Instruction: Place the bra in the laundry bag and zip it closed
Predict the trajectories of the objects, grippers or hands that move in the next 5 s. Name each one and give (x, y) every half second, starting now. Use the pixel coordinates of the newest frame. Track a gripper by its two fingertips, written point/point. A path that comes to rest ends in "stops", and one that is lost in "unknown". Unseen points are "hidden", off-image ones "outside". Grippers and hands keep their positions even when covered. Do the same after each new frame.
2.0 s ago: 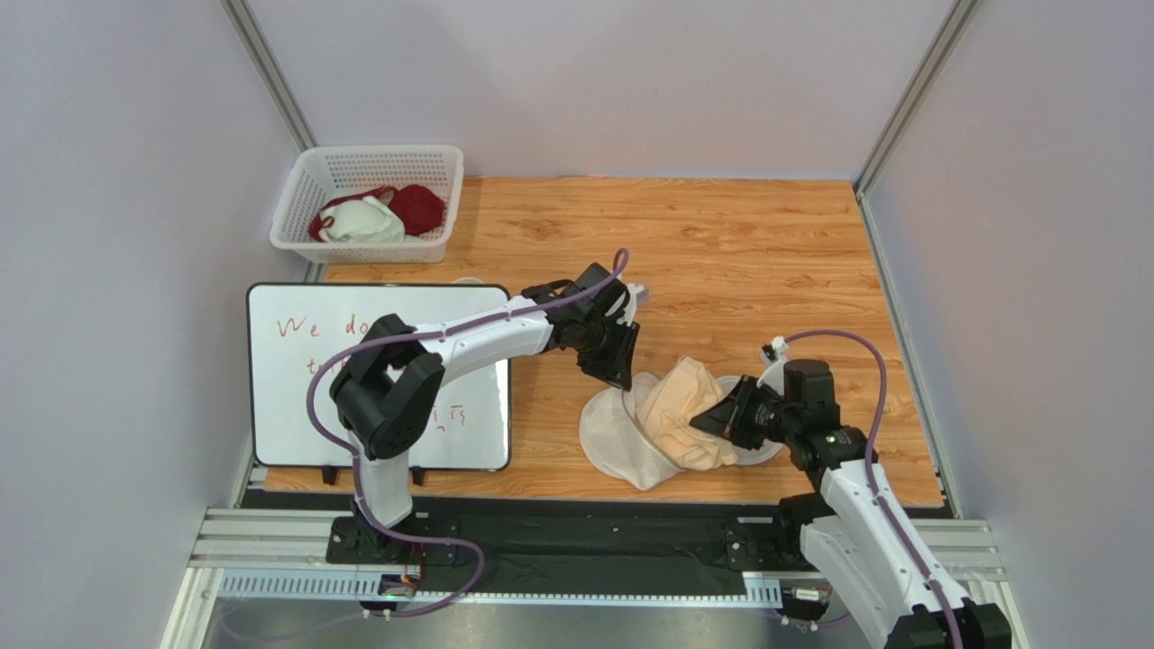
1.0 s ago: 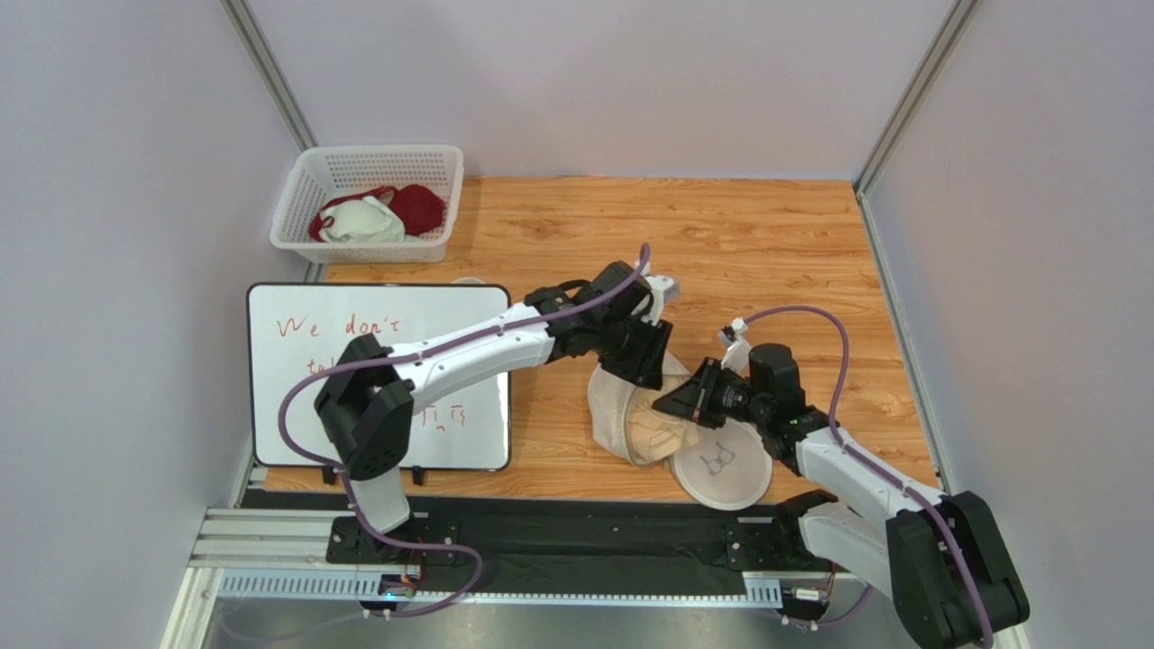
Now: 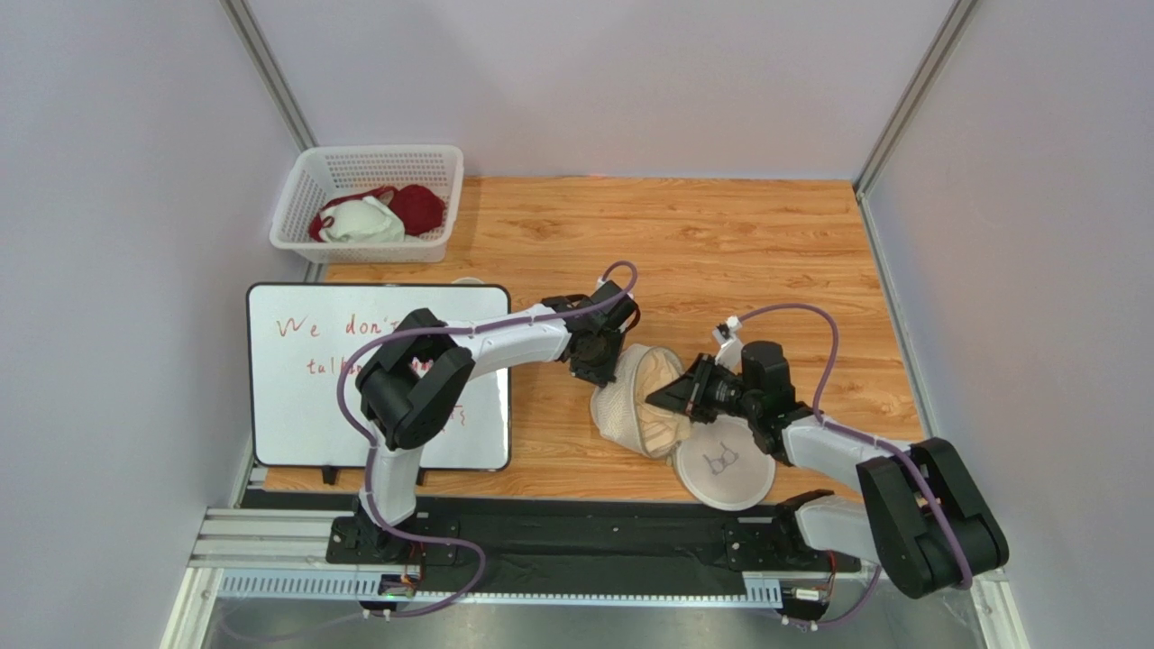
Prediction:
peach bra: (655, 404) (655, 420) (664, 414) (670, 408) (670, 412) (662, 415) (611, 379) (611, 382) (610, 382) (615, 391) (621, 383)
white mesh laundry bag: (680, 427) (687, 436) (697, 433) (700, 433) (700, 436) (695, 435) (647, 397) (646, 400) (644, 397) (646, 395) (651, 381)
robot's left gripper: (605, 385)/(605, 385) (613, 388)/(613, 388) (570, 350)/(585, 353) (590, 355)/(602, 359) (698, 395)/(699, 396) (680, 417)/(680, 417) (629, 377)/(629, 377) (631, 377)/(631, 377) stops
robot's right gripper: (649, 399)/(649, 399) (638, 399)/(639, 400) (627, 393)/(657, 401) (657, 392)/(701, 404) (734, 418)/(771, 450) (750, 421)/(784, 453) (722, 417)/(758, 443) (711, 430)/(733, 445) (723, 432)/(723, 432) (724, 415)/(724, 415) (733, 382)/(733, 382)

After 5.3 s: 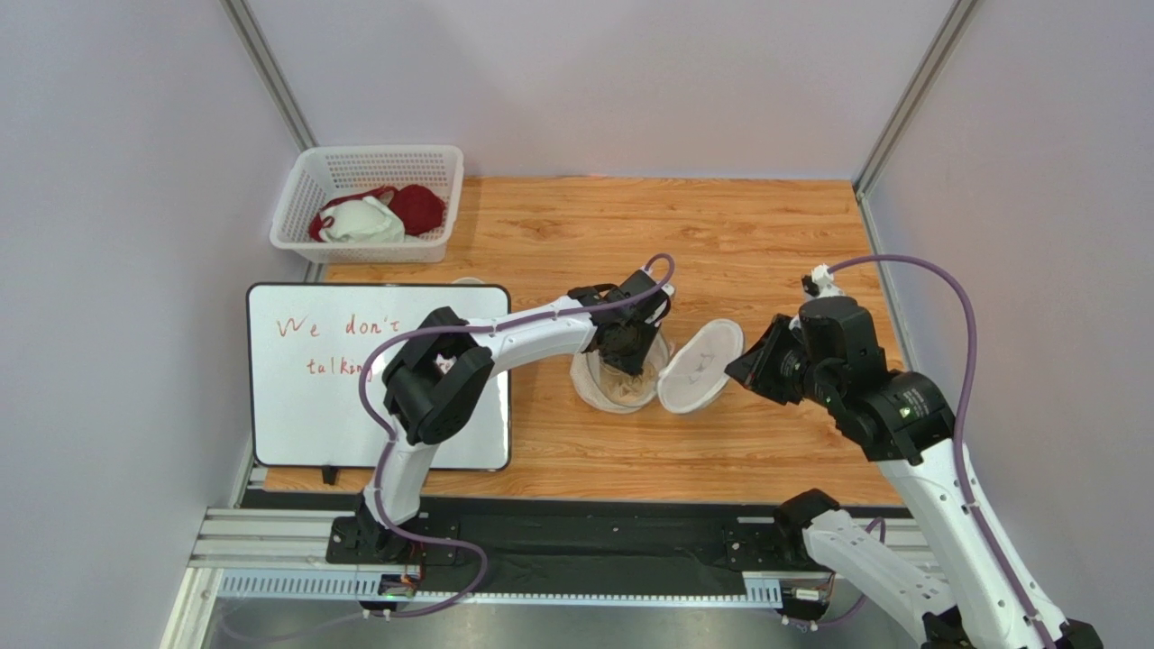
peach bra: (624, 375) (627, 375) (665, 394) hidden hidden hidden (664, 407) (658, 410) stops
white mesh laundry bag: (655, 370) (656, 371) (674, 385) (674, 385) (674, 385) (672, 386) stops
robot's left gripper: (634, 372)/(637, 373) (630, 345)/(648, 353) (639, 363)/(656, 374) (688, 367)/(711, 393) (699, 372)/(722, 398) (713, 378)/(735, 404) (685, 373)/(685, 373) (670, 373)/(670, 373) (666, 377)/(666, 377) (666, 382)/(666, 382) (628, 375)/(645, 384)
robot's right gripper: (732, 370)/(732, 370) (732, 368)/(732, 368) (736, 354)/(736, 354) (731, 355)/(731, 355) (725, 359)/(725, 359) (722, 359)/(722, 359) (707, 356)/(737, 366) (681, 395)/(720, 417) (680, 405)/(696, 425) (683, 409)/(685, 412) (683, 408)/(684, 409)

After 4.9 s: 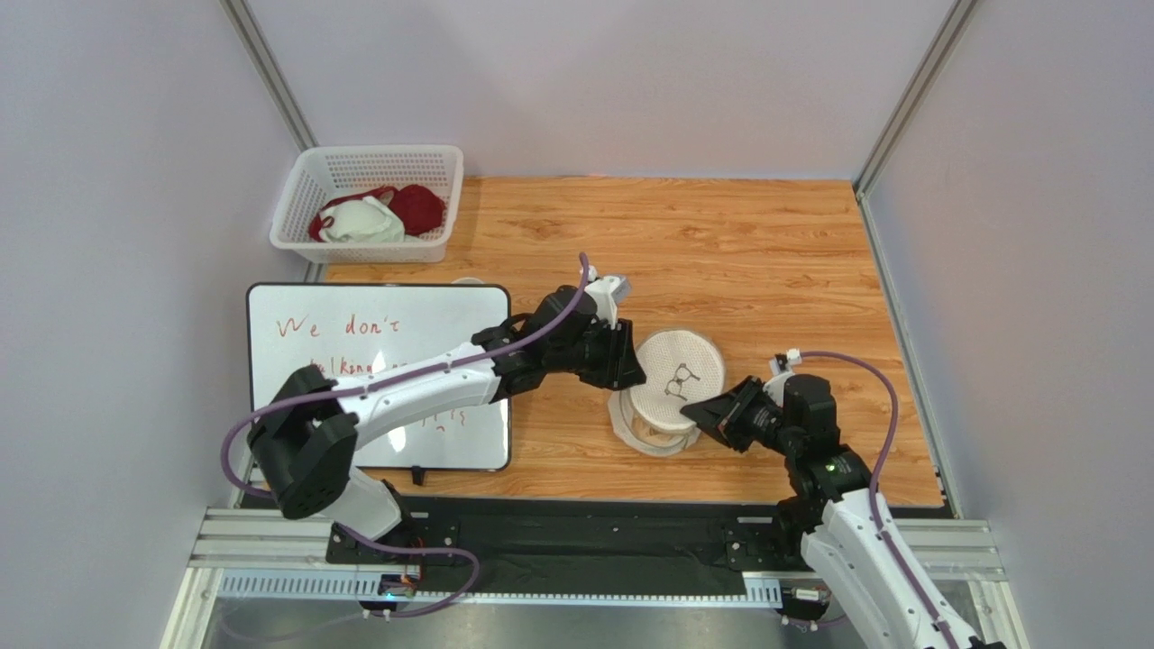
white mesh laundry bag: (667, 393) (672, 397) (670, 400) (669, 400) (670, 402) (676, 399) (670, 398) (668, 406) (669, 413) (671, 416) (664, 421)
robot's left gripper: (630, 374)/(645, 379) (640, 405)/(652, 414) (694, 423)/(702, 431) (690, 431)/(698, 437) (684, 440)/(689, 444) (666, 434)/(666, 434) (663, 431)/(663, 431) (658, 445)/(658, 445) (674, 450)/(674, 450) (666, 442)/(666, 442) (655, 441)/(655, 441)
robot's right gripper: (683, 411)/(684, 413) (684, 405)/(685, 407) (687, 409)/(688, 410) (687, 410)/(688, 412) (687, 410)/(689, 412) (686, 410)/(687, 411) (677, 402)/(681, 407) (685, 405)/(699, 425) (677, 422)/(685, 437) (678, 425)/(679, 426) (670, 424)/(671, 425)

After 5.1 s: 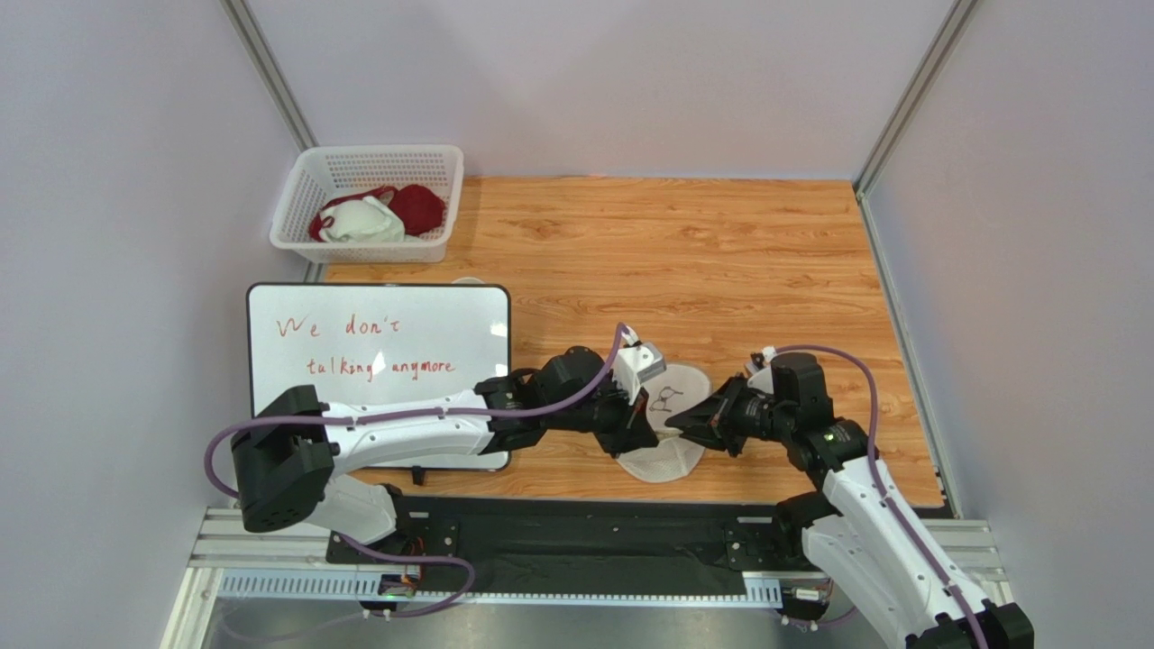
white mesh laundry bag: (664, 422) (664, 424) (662, 424) (656, 408) (653, 406) (653, 401) (646, 403) (646, 412) stops
robot's left gripper: (655, 441)/(655, 441) (651, 450)/(651, 450) (637, 463)/(637, 463) (661, 450)/(661, 450) (667, 437)/(667, 437) (654, 441)/(654, 441) (604, 444)/(604, 444) (661, 425)/(661, 425) (662, 433)/(662, 433) (657, 440)/(657, 440) (660, 447)/(660, 447)
robot's right gripper: (670, 424)/(670, 425) (674, 426)/(674, 426) (677, 425)/(677, 426) (659, 384)/(673, 392) (676, 398)/(704, 413) (676, 415)/(676, 415) (668, 396)/(668, 396) (651, 379)/(682, 395) (664, 410)/(689, 426) (679, 408)/(714, 426) (664, 421)/(678, 432)

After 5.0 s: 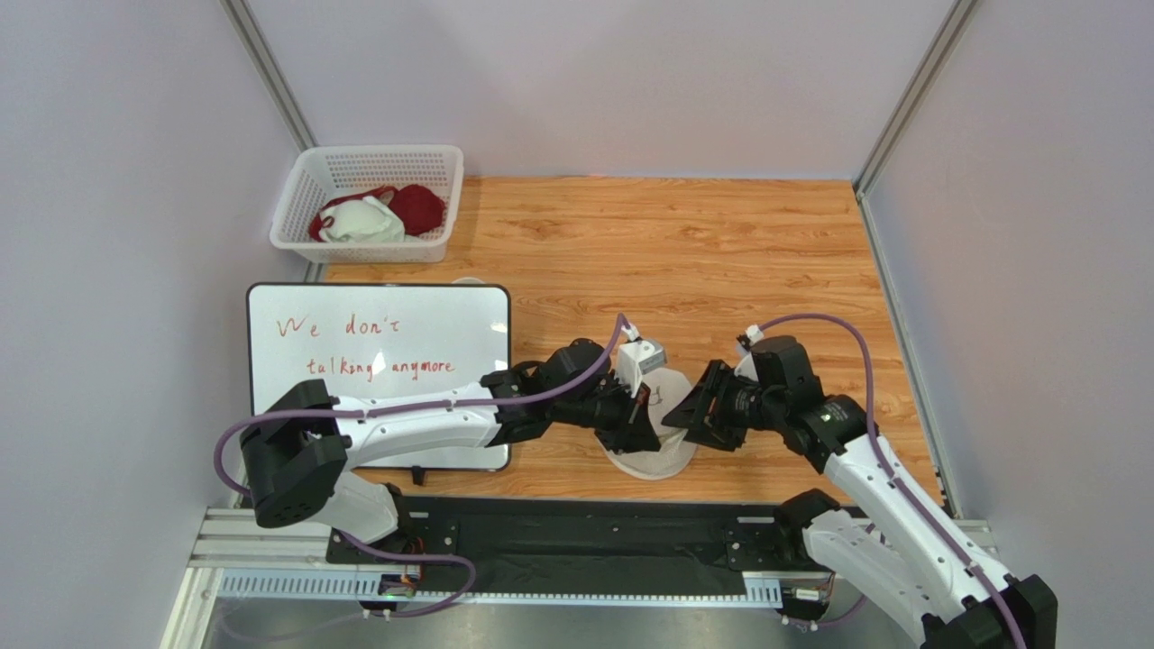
white mesh laundry bag: (649, 422) (651, 404) (649, 377) (654, 387) (657, 380) (658, 375) (658, 377) (658, 378) (652, 385) stops
robot's left gripper: (660, 446)/(660, 446) (632, 428)/(632, 428) (619, 421)/(619, 421) (633, 420)/(646, 434) (634, 403)/(657, 421) (628, 392)/(657, 410) (639, 393)/(654, 402) (642, 393)/(642, 393) (632, 400)/(632, 400) (639, 404)/(642, 406) (644, 403)/(650, 407)
robot's right gripper: (664, 421)/(679, 434) (672, 401)/(672, 401) (671, 369)/(671, 369) (670, 377)/(670, 377) (666, 370)/(666, 370) (665, 371)/(666, 371) (664, 370)/(664, 370) (664, 375)/(664, 375) stops

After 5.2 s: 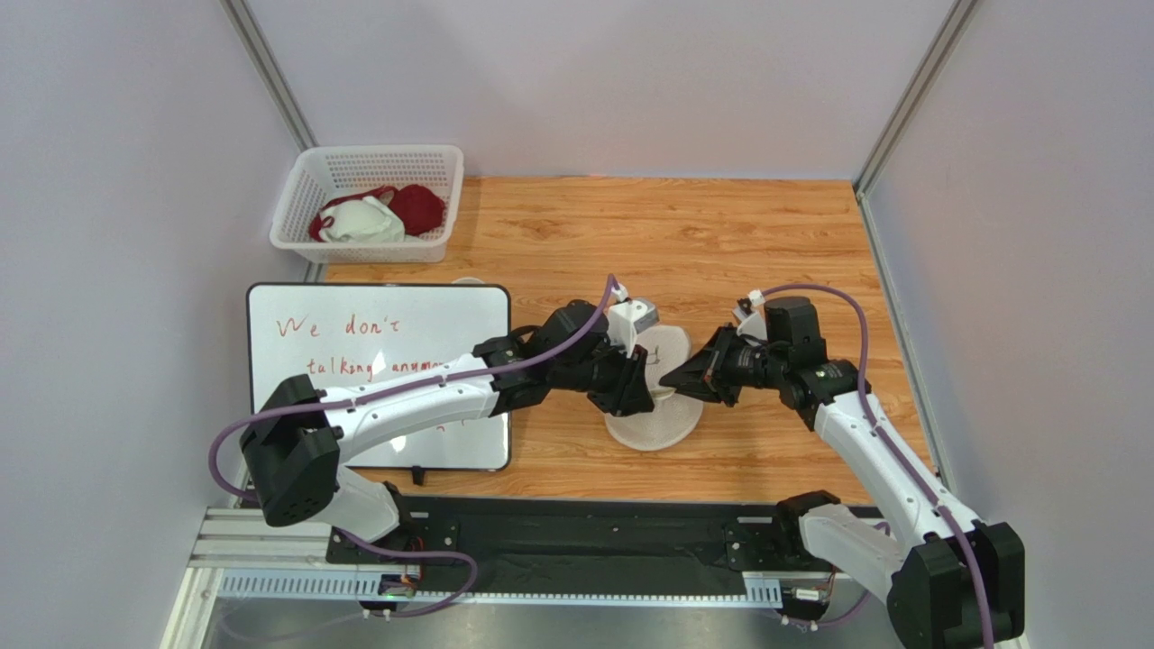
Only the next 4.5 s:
white mesh laundry bag: (653, 388) (646, 383) (642, 384) (643, 389) (645, 383) (636, 380) (629, 385) stops
robot's left gripper: (646, 400)/(652, 405) (646, 401)/(646, 401) (645, 409)/(645, 409) (648, 410)/(648, 410) (627, 415)/(627, 415) (612, 413)/(612, 413) (637, 421)/(637, 421) (642, 424)/(642, 424) (602, 416)/(602, 416) (633, 403)/(633, 403)
robot's right gripper: (662, 383)/(663, 383) (664, 383)/(664, 383) (651, 351)/(676, 367) (649, 392)/(673, 408) (657, 393)/(657, 393) (660, 371)/(660, 371) (649, 372)/(681, 389) (646, 401)/(650, 404) (655, 383)/(655, 383) (632, 357)/(662, 372)

